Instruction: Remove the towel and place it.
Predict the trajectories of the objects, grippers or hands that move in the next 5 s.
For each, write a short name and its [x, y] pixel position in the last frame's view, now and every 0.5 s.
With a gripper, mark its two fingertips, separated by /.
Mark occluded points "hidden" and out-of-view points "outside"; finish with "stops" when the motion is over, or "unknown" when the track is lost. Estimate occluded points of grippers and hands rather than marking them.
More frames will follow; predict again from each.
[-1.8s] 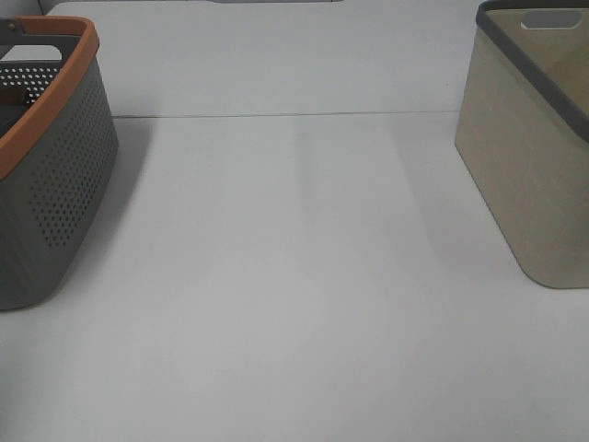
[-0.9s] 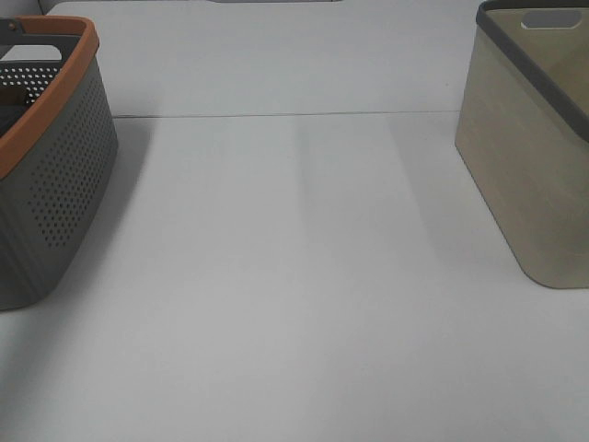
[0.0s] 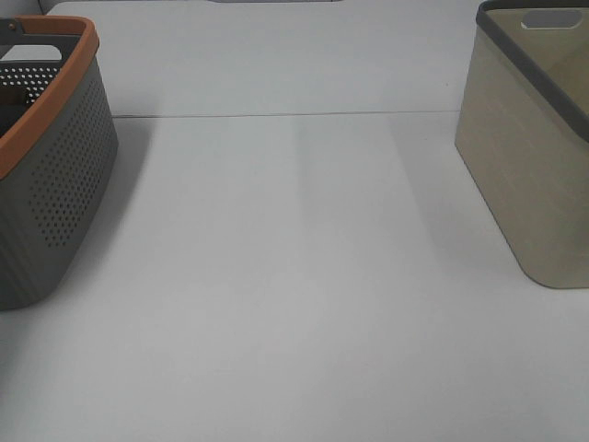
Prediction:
dark gray towel: [8, 118] [8, 118] [8, 118] [11, 103] [13, 89] [36, 58] [139, 48] [282, 71] [281, 70] [279, 67] [273, 62]
right gripper: outside outside outside outside outside outside outside [459, 116]/[421, 180] [333, 111]/[334, 171] [232, 99]/[257, 153] [238, 64]/[231, 103]

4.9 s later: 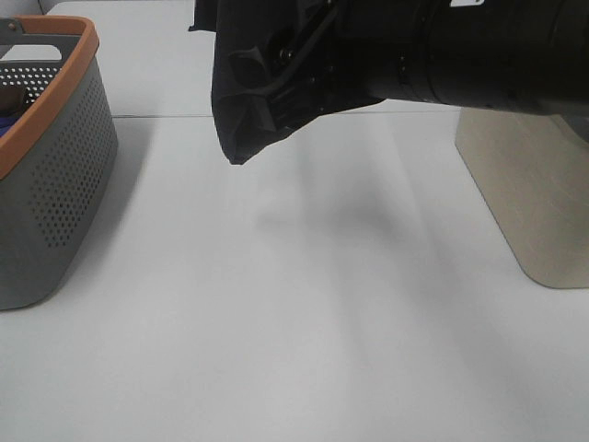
dark gray towel: [271, 60] [280, 73] [270, 74] [267, 72] [269, 70] [271, 67] [265, 69] [277, 73] [276, 75] [276, 81] [257, 80]
right gripper: [232, 63]/[225, 103] [277, 71]/[270, 103] [306, 68]/[292, 99] [295, 59]/[282, 90] [257, 48]/[252, 77] [220, 36]/[222, 64] [224, 61]/[209, 87] [270, 62]/[258, 85] [295, 56]/[279, 89] [298, 51]/[279, 87] [299, 63]/[280, 93]

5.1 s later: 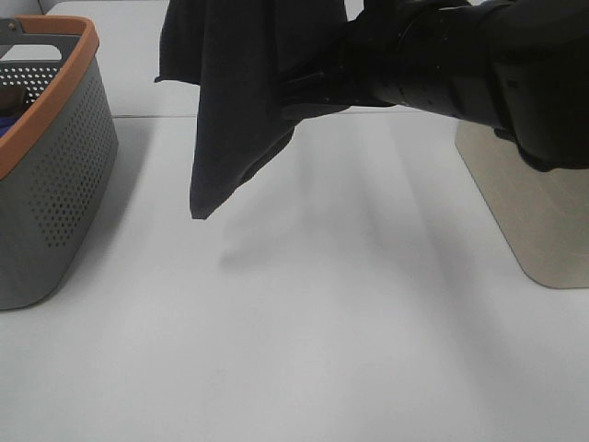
dark gray towel: [252, 79] [271, 77] [281, 77] [263, 83] [274, 86] [289, 89] [295, 90] [298, 89] [301, 81] [287, 72] [302, 116]
right gripper: [299, 66]/[281, 95] [296, 64]/[266, 101] [288, 55]/[271, 94] [292, 67]/[277, 89] [291, 84]/[284, 93] [299, 99]/[296, 105] [311, 108]/[308, 113] [327, 88]/[325, 94] [341, 27]/[341, 32] outside [357, 79]/[360, 85]

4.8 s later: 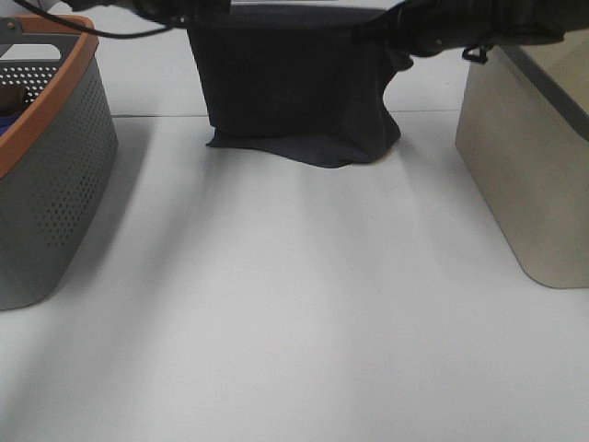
dark gray towel: [297, 87] [309, 161] [327, 208] [303, 273] [296, 286] stops
left gripper: [224, 17]/[226, 11] [199, 148]/[203, 144] [182, 222]/[187, 218] [132, 302]/[185, 323] [70, 266]/[100, 288] [11, 204]/[0, 221] outside outside outside outside outside
right gripper: [353, 31]/[354, 37] [363, 152]/[367, 158] [428, 234]/[435, 238] [431, 304]/[484, 298] [470, 284]/[537, 282] [517, 245]/[587, 249] outside outside outside outside outside

